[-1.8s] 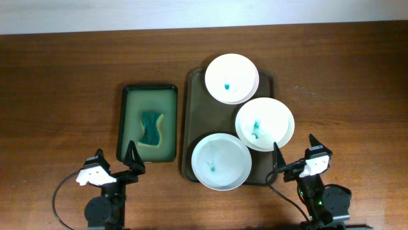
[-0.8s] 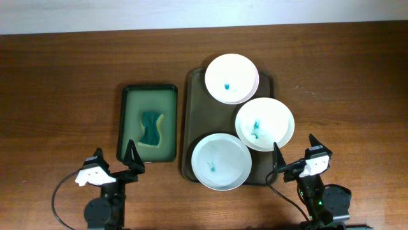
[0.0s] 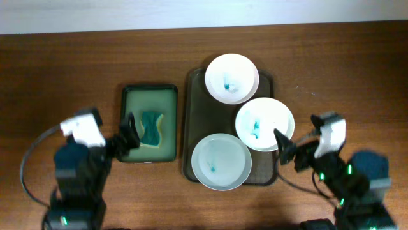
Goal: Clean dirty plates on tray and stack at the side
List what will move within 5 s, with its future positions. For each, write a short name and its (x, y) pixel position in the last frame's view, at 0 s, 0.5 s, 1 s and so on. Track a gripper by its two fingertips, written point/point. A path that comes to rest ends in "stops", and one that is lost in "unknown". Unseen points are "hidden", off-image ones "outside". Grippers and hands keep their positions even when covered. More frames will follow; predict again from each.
green and yellow sponge: (150, 129) (150, 129) (151, 130) (151, 131) (156, 129) (180, 117) (205, 105) (232, 109) (248, 123) (254, 124) (258, 125)
robot's left gripper: (96, 121)/(130, 114) (118, 123)/(145, 115) (155, 126)/(155, 126) (147, 124)/(161, 123) (154, 130)/(154, 130) (153, 109)/(153, 109) (174, 92)/(174, 92) (248, 108)/(248, 108) (244, 118)/(244, 118) (268, 118)/(268, 118) (258, 120)/(258, 120)
robot's right gripper: (275, 128)/(309, 115) (261, 116)/(288, 110) (262, 121)/(285, 116) (262, 122)/(285, 118) (295, 122)/(306, 126) (282, 126)/(293, 129) (289, 127)/(291, 127) (285, 127)/(285, 127) (283, 127)/(283, 127) (286, 127)/(286, 127) (282, 127)/(282, 127)

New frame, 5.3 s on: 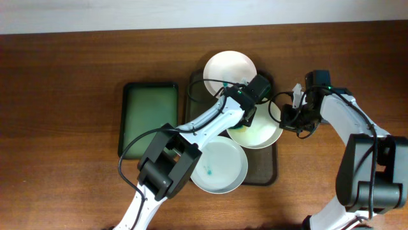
green and yellow sponge: (241, 120) (256, 126) (238, 116) (196, 95) (148, 100) (146, 120) (148, 126) stops
cream white plate: (255, 123) (257, 125) (259, 122) (262, 117) (257, 110) (250, 110) (246, 113) (243, 113) (240, 114) (256, 112) (297, 116)
robot's left gripper: (236, 113)/(236, 113) (276, 126)/(276, 126) (240, 118)/(240, 118) (209, 87)/(209, 87) (150, 87)/(150, 87) (146, 120)/(146, 120) (139, 117)/(165, 112) (133, 111)/(163, 107) stops
robot's right gripper: (281, 127)/(281, 127) (285, 128)/(285, 128) (282, 128)/(282, 128) (290, 122)/(290, 122) (286, 106)/(287, 106) (272, 107)/(272, 107) (276, 107)/(276, 107) (258, 109)/(258, 109) (259, 109)/(259, 109) (277, 103)/(277, 103) (347, 121)/(347, 121)

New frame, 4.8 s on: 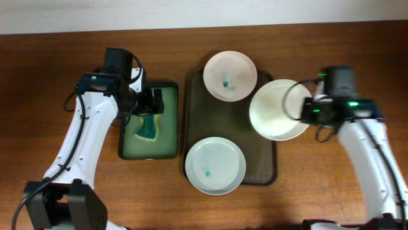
green and yellow sponge: (147, 126) (147, 126) (147, 126) (147, 126) (147, 126) (148, 125) (150, 118) (179, 113) (222, 118) (232, 128) (234, 132)
cream white plate: (279, 110) (323, 126) stops
pale blue plate: (215, 165) (215, 165) (218, 166) (220, 167) (235, 126) (234, 129) stops
robot's left gripper: (133, 111)/(163, 106) (133, 111)/(163, 106) (133, 111)/(163, 106) (133, 111)/(163, 106) (133, 111)/(163, 106) (139, 115)/(155, 113) (151, 126)/(151, 126) (188, 102)/(188, 102) (232, 123)/(233, 123) (218, 119)/(218, 119) (246, 131)/(246, 131)
robot's right gripper: (310, 113)/(310, 113) (342, 135)/(350, 144) (268, 134)/(282, 135) (246, 157)/(247, 157) (256, 128)/(264, 129) (257, 120)/(270, 120) (259, 124)/(271, 124) (259, 128)/(262, 128) stops

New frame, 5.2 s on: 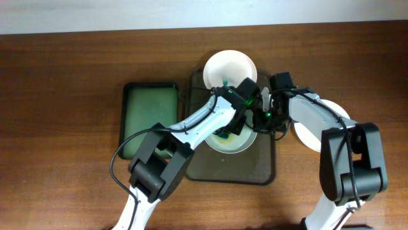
green and yellow sponge: (226, 130) (225, 127) (226, 127) (199, 125) (179, 127) (158, 130) (149, 131) stops
pale blue plate: (229, 127) (231, 126) (231, 126) (230, 125) (234, 121) (237, 117) (241, 115) (243, 114) (246, 113) (252, 111) (305, 117)
robot's left gripper: (228, 128)/(228, 128) (232, 118)/(232, 118) (228, 129)/(228, 129) (194, 102)/(194, 102) (142, 126)/(152, 125) (126, 106)/(159, 100) stops
robot's right gripper: (256, 130)/(256, 130) (258, 130)/(258, 130) (255, 130)/(255, 130) (255, 131)/(255, 131) (264, 129)/(264, 129) (261, 112)/(261, 112) (265, 111)/(265, 111) (265, 111)/(266, 111) (266, 112)/(266, 111) (274, 110)/(274, 110) (358, 134)/(361, 137)

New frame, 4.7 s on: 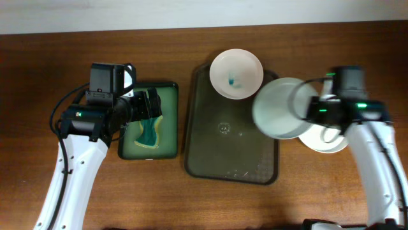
green and yellow sponge: (149, 131) (149, 131) (149, 131) (149, 131) (149, 131) (149, 131) (149, 132) (154, 129) (199, 122) (218, 123) (224, 130)
pale blue plate: (285, 108) (323, 125) stops
pale pink plate: (237, 73) (237, 73) (237, 73) (239, 96) (233, 116) (228, 123) (228, 123) (231, 124) (232, 125) (231, 127) (234, 128)
robot's left gripper: (126, 106)/(159, 100) (126, 106)/(159, 100) (126, 106)/(159, 100) (126, 106)/(159, 100) (126, 106)/(159, 100) (127, 106)/(160, 99) (144, 131)/(158, 128) (155, 135)/(155, 135) (194, 108)/(194, 108) (228, 127)/(228, 127) (233, 122)/(233, 122)
robot's right gripper: (317, 113)/(317, 113) (335, 119)/(345, 130) (265, 68)/(276, 68) (261, 96)/(261, 96) (252, 136)/(254, 137) (258, 111)/(267, 110) (253, 115)/(260, 114) (257, 129)/(258, 129) (257, 126)/(257, 126) (257, 126)/(257, 126) (262, 126)/(262, 126)

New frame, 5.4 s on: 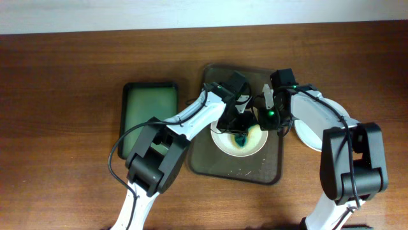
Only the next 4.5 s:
green and yellow sponge: (242, 136) (224, 133) (208, 119) (142, 112) (143, 123) (146, 127) stops
pale pink plate: (239, 130) (229, 129) (229, 129) (229, 130) (237, 125) (242, 119) (235, 120) (237, 121) (237, 121) (240, 124)
robot's left gripper: (248, 135)/(248, 135) (226, 134)/(226, 134) (208, 116)/(208, 116) (142, 104)/(142, 104) (136, 122)/(156, 117) (121, 113)/(154, 104) stops
robot's right gripper: (263, 126)/(263, 126) (255, 128)/(256, 128) (255, 128)/(255, 128) (256, 130)/(256, 130) (273, 121)/(273, 121) (265, 119)/(265, 119) (253, 116)/(253, 116) stops

